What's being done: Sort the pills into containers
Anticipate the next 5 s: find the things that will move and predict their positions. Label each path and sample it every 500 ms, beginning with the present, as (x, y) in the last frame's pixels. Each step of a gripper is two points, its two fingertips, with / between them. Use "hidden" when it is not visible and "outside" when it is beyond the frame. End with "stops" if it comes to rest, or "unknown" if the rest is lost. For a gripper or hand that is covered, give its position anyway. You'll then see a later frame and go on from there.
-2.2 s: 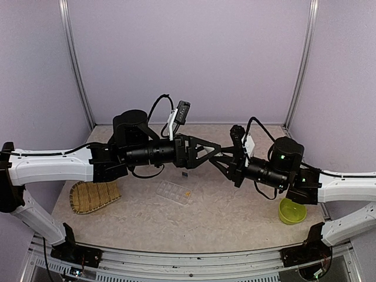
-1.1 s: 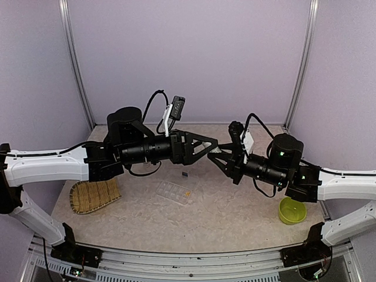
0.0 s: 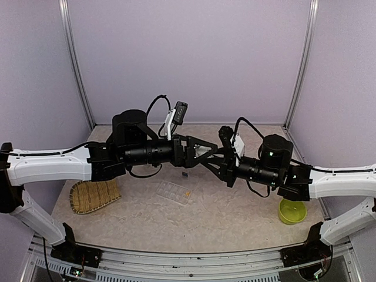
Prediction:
small white pill bottle: (205, 152) (207, 153) (210, 154) (211, 155) (210, 155) (210, 155) (212, 155) (211, 155) (206, 150) (203, 151) hidden
robot's left gripper: (203, 145)/(217, 148) (196, 146)/(211, 146) (197, 148)/(209, 147) (202, 150)/(208, 149) (204, 150)/(208, 150) (204, 150)/(208, 150) (207, 149)/(210, 150) (204, 149)/(207, 149) (200, 143)/(204, 144) (200, 146)/(205, 147) (196, 154)/(201, 155)
robot's right gripper: (201, 161)/(205, 155) (208, 157)/(212, 151) (209, 159)/(213, 153) (208, 162)/(213, 155) (208, 163)/(212, 156) (207, 163)/(211, 157) (209, 163)/(212, 157) (205, 173)/(217, 151) (219, 161)/(238, 145) (222, 166)/(242, 151) (222, 168)/(242, 154)

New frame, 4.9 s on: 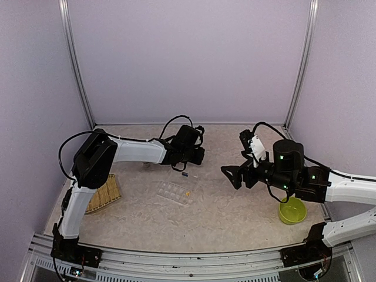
clear plastic pill organizer: (177, 188) (177, 188) (177, 188) (177, 188) (177, 188) (178, 188) (183, 190) (189, 191) stops
robot's left gripper: (197, 153)/(201, 154) (195, 152)/(200, 154) (192, 151)/(203, 154) (169, 144)/(191, 146) (154, 168)/(176, 167) (157, 181)/(179, 181) (163, 188)/(185, 189) (172, 196)/(193, 198) (158, 164)/(181, 163) (138, 148)/(160, 148) (137, 154)/(150, 154)

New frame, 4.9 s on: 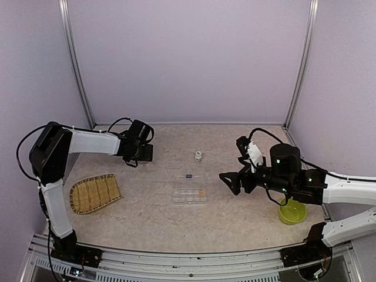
large white pill bottle: (145, 159) (145, 159) (146, 159) (151, 159) (192, 151) (217, 166) (220, 167) (222, 167) (222, 158) (219, 160) (217, 160)
white bottle cap: hidden hidden hidden hidden (189, 146) (212, 159) (215, 160) (216, 160) (216, 152) (214, 154) (212, 154)
robot's left gripper: (135, 154)/(150, 154) (142, 154)/(152, 155) (143, 155)/(151, 156) (149, 154)/(155, 155) (186, 141)/(192, 143) (215, 153)/(216, 158) (218, 156)/(220, 162) (219, 157)/(221, 163) (218, 148)/(224, 151) (214, 141)/(230, 146) (219, 144)/(233, 151)
robot's right gripper: (220, 175)/(239, 160) (220, 176)/(238, 161) (219, 179)/(237, 163) (217, 180)/(235, 163) (213, 185)/(221, 162) (219, 182)/(222, 157) (221, 180)/(221, 163) (220, 176)/(219, 168) (220, 165)/(223, 157) (216, 168)/(219, 161) (212, 169)/(214, 163)

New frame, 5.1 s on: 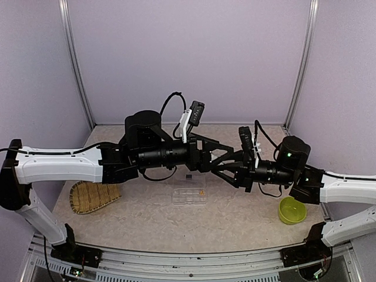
large white pill bottle: (217, 160) (217, 158) (225, 147) (224, 154) (221, 160) (219, 160) (220, 156) stops
white bottle cap: (212, 155) (212, 153) (221, 142) (219, 147) (214, 154) (213, 154) (215, 149) stops
robot's left gripper: (219, 144)/(233, 151) (219, 146)/(232, 153) (217, 147)/(229, 154) (213, 141)/(226, 149) (215, 143)/(227, 151) (220, 148)/(230, 156) (218, 148)/(227, 155) (216, 147)/(228, 156) (213, 144)/(225, 152) (213, 145)/(223, 150) (213, 145)/(220, 149)
robot's right gripper: (212, 169)/(214, 162) (213, 165)/(216, 158) (222, 155)/(226, 149) (226, 155)/(229, 149) (219, 166)/(221, 159) (217, 167)/(218, 160) (220, 160)/(223, 154) stops

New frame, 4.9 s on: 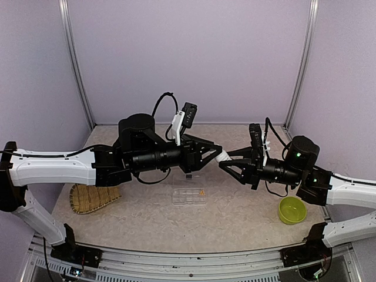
large white pill bottle: (223, 156) (222, 157) (228, 155) (232, 158) (237, 155) stops
white bottle cap: (216, 150) (213, 149) (198, 204) (198, 223) (197, 224) (197, 224) hidden hidden hidden hidden hidden
robot's left gripper: (214, 145)/(221, 149) (211, 143)/(217, 145) (197, 147)/(206, 149) (168, 174)/(188, 179) (178, 192)/(197, 202) (186, 203)/(202, 213) (191, 212)/(205, 220) (192, 217)/(204, 223) (193, 219)/(203, 224) (192, 220)/(201, 224) (192, 221)/(198, 224)
robot's right gripper: (221, 163)/(223, 156) (221, 163)/(223, 156) (224, 162)/(227, 155) (230, 164)/(233, 157) (235, 161)/(239, 154) stops

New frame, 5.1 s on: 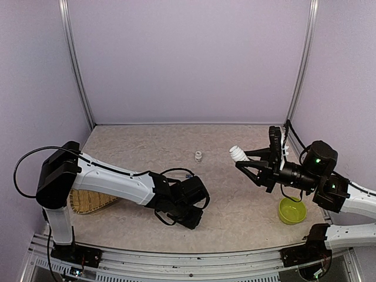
large white pill bottle: (240, 156) (240, 156) (240, 156) (239, 156) (237, 157) (237, 157) (237, 158) (235, 165) (229, 174) (223, 181) (220, 189)
robot's left gripper: (191, 221)/(198, 224) (190, 221)/(194, 223) (190, 219)/(193, 220) (196, 223)/(199, 224) (200, 226)/(202, 226) (197, 224)/(202, 225) (191, 221)/(200, 223) (179, 205)/(195, 209) (167, 188)/(188, 192) (165, 170)/(184, 173) (171, 170)/(187, 176)
robot's right gripper: (237, 163)/(240, 155) (237, 163)/(240, 155) (237, 163)/(240, 155) (237, 163)/(239, 156) (236, 164)/(238, 157) (236, 164)/(238, 157) (236, 164)/(238, 157) (234, 171)/(237, 163) (227, 180)/(230, 172) (221, 186)/(224, 179) (216, 194)/(220, 187)

